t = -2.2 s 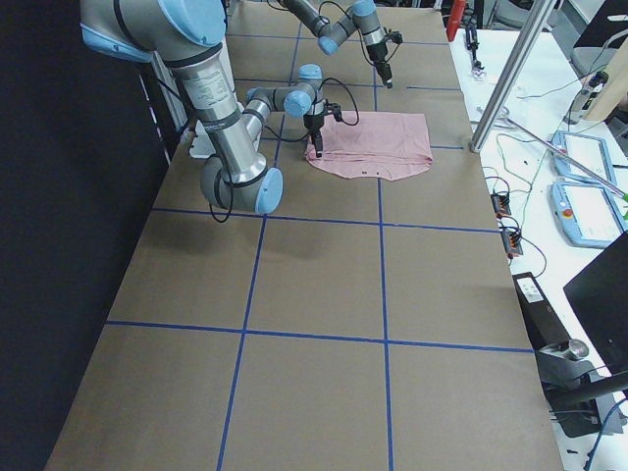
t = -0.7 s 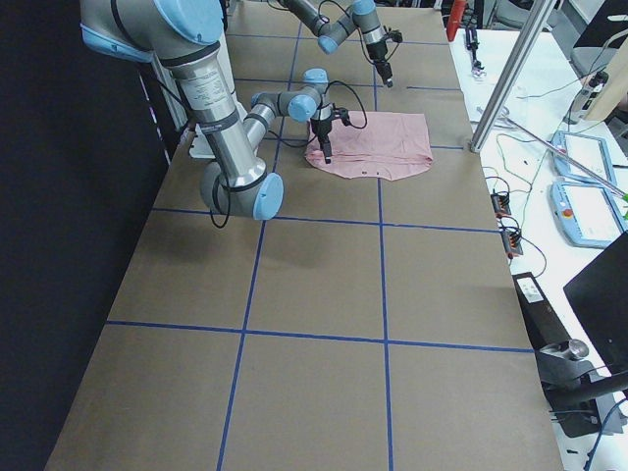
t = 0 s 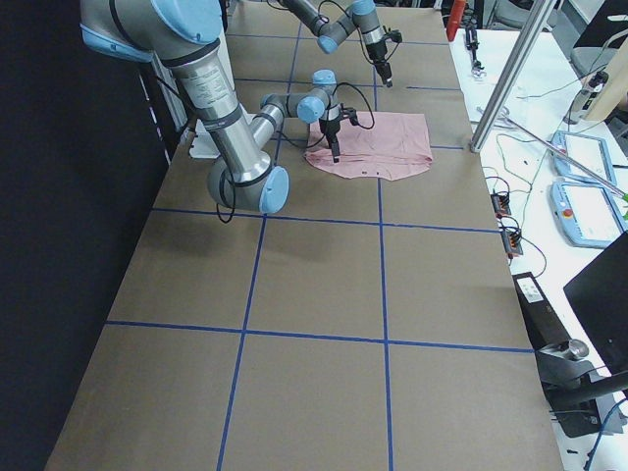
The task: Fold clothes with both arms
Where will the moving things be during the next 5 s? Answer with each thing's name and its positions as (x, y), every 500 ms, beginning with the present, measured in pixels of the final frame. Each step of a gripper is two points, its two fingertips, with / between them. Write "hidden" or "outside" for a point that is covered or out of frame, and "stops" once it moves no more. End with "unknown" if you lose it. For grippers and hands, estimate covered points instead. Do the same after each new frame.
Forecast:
robot's right gripper: (332, 150)/(336, 162) (336, 158)/(340, 171) (334, 168)/(340, 181) (335, 151)/(334, 165) (322, 148)/(314, 159) (316, 155)/(307, 163) (317, 156)/(309, 164) (317, 157)/(309, 164) (314, 160)/(312, 162) (314, 159)/(313, 159) (322, 151)/(312, 162)

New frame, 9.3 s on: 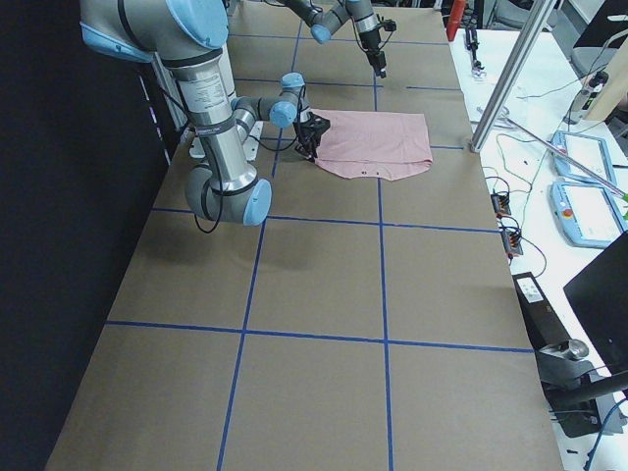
pink shirt: (370, 143) (370, 144) (369, 144) (369, 144) (368, 144) (362, 144) (355, 144) (351, 144) (351, 145) (356, 146) (359, 146)
robot's left gripper: (379, 78)/(384, 79) (379, 78)/(383, 80) (344, 95)/(350, 97) (315, 106)/(320, 110) (306, 110)/(312, 115) (306, 113)/(307, 115) (305, 109)/(305, 110) (297, 83)/(297, 83) (331, 87)/(331, 87) (358, 95)/(358, 95) (380, 106)/(380, 106)
robot's right gripper: (315, 159)/(312, 161) (313, 156)/(313, 157) (313, 152)/(313, 152) (313, 153)/(313, 153) (313, 152)/(312, 153) (313, 153)/(312, 153) (312, 151)/(312, 151) (297, 134)/(296, 134) (335, 131)/(334, 131) (359, 140)/(358, 141) (381, 150)/(381, 150)

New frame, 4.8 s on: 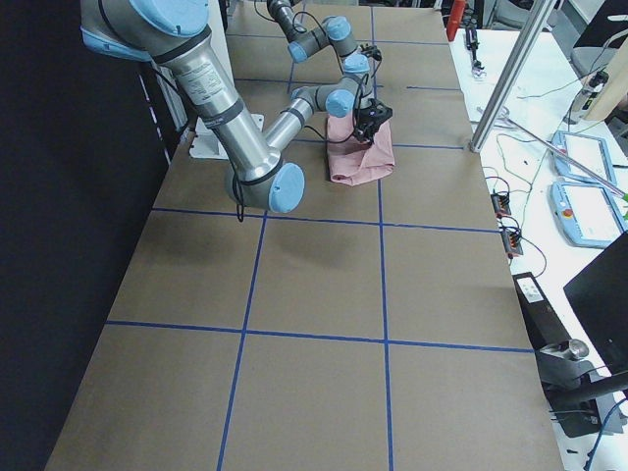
robot's left gripper: (371, 103)/(371, 103) (396, 104)/(399, 109) (390, 105)/(394, 109) (360, 128)/(360, 128) (360, 141)/(360, 142) (397, 137)/(397, 137) (412, 119)/(412, 119) (380, 121)/(380, 121) (369, 133)/(369, 133) (396, 124)/(396, 124) (408, 89)/(408, 89)
robot's right gripper: (371, 145)/(371, 145) (409, 156)/(401, 164) (410, 157)/(397, 173) (405, 155)/(392, 172) (402, 158)/(389, 175) (399, 158)/(386, 176) (397, 157)/(384, 175) (396, 155)/(384, 173) (395, 154)/(382, 172) (394, 154)/(381, 172) (399, 168)/(387, 187)

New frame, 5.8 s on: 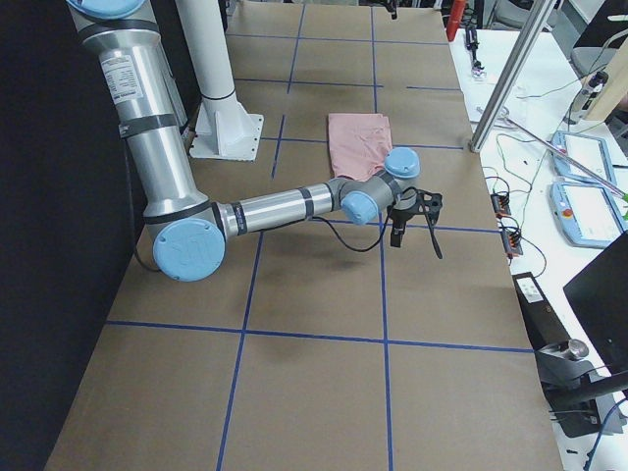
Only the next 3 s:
robot's left gripper: (395, 21)/(395, 21) outside outside outside stops
robot's right gripper: (404, 220)/(398, 245) (388, 248)/(385, 275) (375, 271)/(376, 301) (365, 273)/(368, 306) (358, 271)/(362, 304) stops

